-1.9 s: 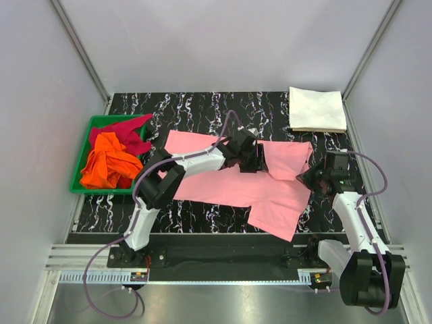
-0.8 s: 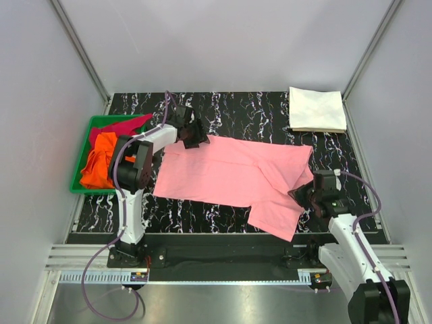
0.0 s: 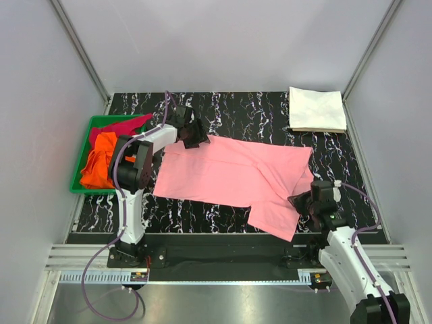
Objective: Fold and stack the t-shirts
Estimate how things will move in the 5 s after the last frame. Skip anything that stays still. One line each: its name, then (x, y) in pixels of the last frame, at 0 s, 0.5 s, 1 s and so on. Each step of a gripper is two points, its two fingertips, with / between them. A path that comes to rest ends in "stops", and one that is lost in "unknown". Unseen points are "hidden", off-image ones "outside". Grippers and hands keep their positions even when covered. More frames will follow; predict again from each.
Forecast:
robot's left gripper: (198, 146)/(209, 142) (199, 145)/(210, 141) (197, 141)/(207, 136) (195, 140)/(205, 135) (196, 138)/(206, 133) (185, 150)/(197, 146) (167, 174)/(179, 167) (160, 187)/(168, 180) (159, 198)/(165, 191) (161, 190)/(161, 190) (161, 180)/(161, 180)
robot's right gripper: (289, 198)/(289, 198) (300, 158)/(308, 166) (306, 149)/(313, 154) (310, 149)/(310, 149) (311, 143)/(313, 145) (314, 155)/(319, 161) (286, 204)/(291, 210) (283, 204)/(288, 210) (283, 200)/(289, 206) (288, 211)/(294, 218) (289, 199)/(295, 205)

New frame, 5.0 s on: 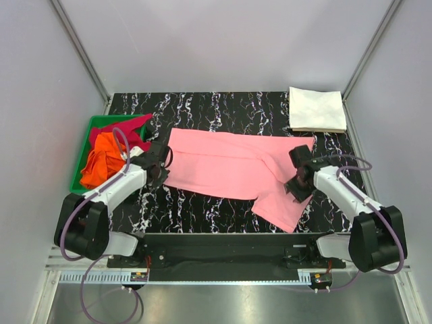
robot's left gripper: (161, 180)/(161, 180) (165, 188)/(165, 188) (162, 189)/(162, 189) (159, 190)/(159, 190) (160, 188)/(160, 188) (159, 188)/(159, 188) (159, 187)/(159, 187) stops
robot's right gripper: (288, 194)/(295, 200) (273, 142)/(275, 144) (257, 142)/(260, 144) (251, 138)/(253, 139) (261, 147)/(267, 151) (280, 217)/(287, 225) (282, 216)/(288, 223) (288, 215)/(288, 215) (284, 213)/(290, 222) (284, 216)/(289, 221) (286, 217)/(286, 217)

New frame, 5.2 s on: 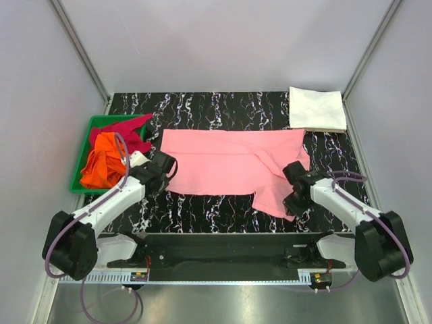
pink t-shirt: (239, 166) (238, 163) (237, 159) (236, 156) (235, 154) stops
robot's left gripper: (161, 185)/(161, 185) (161, 177)/(161, 177) (157, 169)/(157, 169) (158, 164)/(158, 164) (159, 159)/(159, 159) (160, 157)/(160, 157) (160, 155)/(160, 155) (160, 156)/(160, 156) (160, 153)/(160, 153) (153, 152)/(157, 148) (160, 146)/(166, 142)
robot's right gripper: (288, 214)/(288, 214) (296, 189)/(296, 189) (301, 178)/(301, 178) (299, 162)/(299, 162) (298, 151)/(298, 151) (297, 142)/(297, 142) (297, 144)/(297, 144) (297, 144)/(297, 144) (299, 144)/(299, 144) (297, 145)/(297, 145) (295, 142)/(295, 142)

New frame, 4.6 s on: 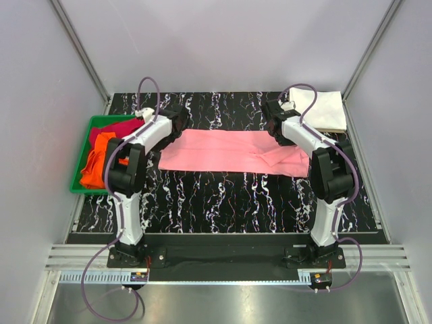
robot's left gripper: (152, 150)/(156, 146) (161, 147)/(166, 143) (152, 158)/(157, 155) (150, 165)/(154, 161) (149, 165)/(153, 161) (156, 143)/(162, 140) (196, 140)/(210, 141) (204, 145)/(217, 148) stops
robot's right gripper: (297, 144)/(297, 144) (295, 142)/(295, 142) (292, 142)/(292, 142) (289, 136)/(289, 136) (286, 139)/(286, 139) (271, 135)/(282, 137) (266, 161)/(274, 167) (266, 160)/(271, 164) (271, 159)/(271, 159) (263, 144)/(263, 144) (255, 142)/(257, 143)

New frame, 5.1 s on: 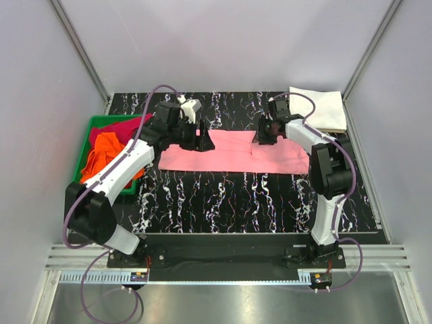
pink t-shirt: (234, 151) (234, 151) (234, 151) (238, 154) (238, 156) (238, 159) (236, 163) (236, 163) (231, 169) (227, 176) (225, 173)
robot's left gripper: (201, 145)/(214, 147) (201, 152)/(215, 152) (180, 166)/(195, 165) (184, 177)/(200, 176) (178, 168)/(182, 168) (169, 183)/(175, 182) (181, 171)/(192, 169) (183, 177)/(193, 176) (174, 200)/(184, 198) (179, 195)/(192, 192) (173, 178)/(187, 177)
robot's right gripper: (253, 142)/(259, 143) (284, 155)/(284, 155) (303, 176)/(303, 176) (311, 176)/(311, 176) (310, 165)/(310, 165) (314, 169)/(314, 169) (315, 165)/(315, 165) (309, 160)/(310, 161) (302, 157)/(304, 159) (282, 159)/(284, 160) (276, 148)/(277, 149)

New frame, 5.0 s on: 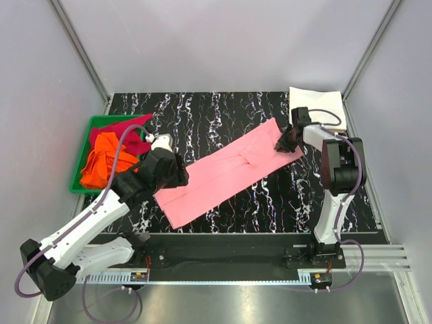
pink t-shirt: (225, 173) (225, 159) (221, 157) (221, 158) (223, 161) stops
robot's left gripper: (173, 176)/(188, 175) (183, 194)/(195, 195) (203, 206)/(213, 208) (215, 215)/(225, 219) (227, 207)/(239, 212) (226, 215)/(232, 218) (227, 219)/(232, 222) (236, 221)/(242, 224) (245, 185)/(253, 189) (183, 154)/(193, 154) (180, 160)/(191, 161)
robot's right gripper: (276, 149)/(277, 150) (262, 121)/(263, 123) (244, 113)/(246, 115) (247, 105)/(251, 108) (258, 115)/(263, 119) (262, 114)/(267, 118) (263, 110)/(265, 112) (264, 105)/(267, 107) (277, 116)/(281, 121) (244, 149)/(244, 149) (241, 166)/(241, 166)

